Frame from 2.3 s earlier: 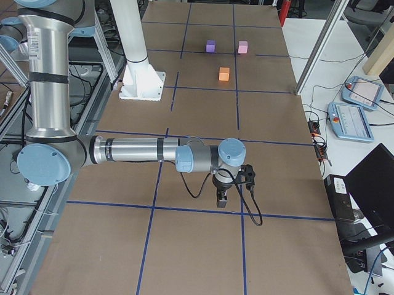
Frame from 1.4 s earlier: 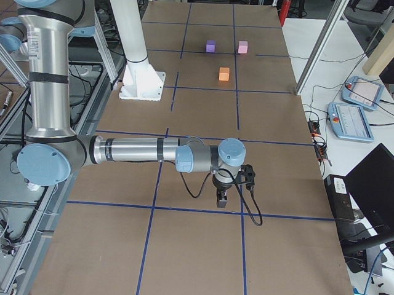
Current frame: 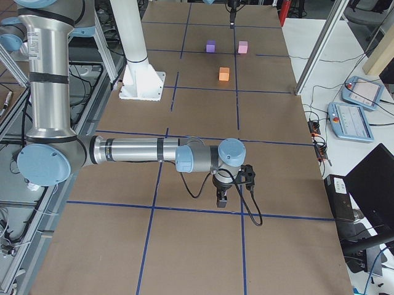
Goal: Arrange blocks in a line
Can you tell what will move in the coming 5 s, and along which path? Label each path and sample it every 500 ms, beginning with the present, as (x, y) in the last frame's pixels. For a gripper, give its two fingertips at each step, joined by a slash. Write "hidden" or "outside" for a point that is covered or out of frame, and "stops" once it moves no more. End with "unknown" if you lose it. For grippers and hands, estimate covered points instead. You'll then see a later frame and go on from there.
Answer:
orange block: (224, 74) (224, 74) (224, 74) (224, 74) (224, 74) (224, 74) (225, 68) (225, 61) (222, 49) (222, 42) (226, 42)
right gripper: (232, 28)/(232, 25) (226, 44)/(226, 39) (225, 56)/(225, 51) (227, 66)/(227, 61) (226, 71)/(226, 66) (224, 75)/(224, 71) (224, 71)/(224, 66) (223, 64)/(224, 60) (219, 52)/(220, 47) (219, 45)/(220, 41) (223, 45)/(224, 41)

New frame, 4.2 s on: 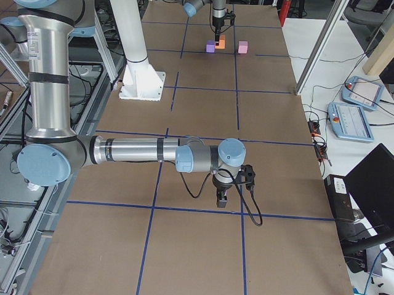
orange block: (220, 42) (224, 42) (228, 42) (228, 44) (227, 45) stops
right gripper: (217, 45)/(218, 41) (221, 45)/(222, 41) (225, 45)/(226, 41) (225, 46)/(226, 42) (225, 46)/(226, 42) (225, 47)/(226, 42) (230, 40)/(230, 36) (235, 32)/(235, 28) outside outside outside

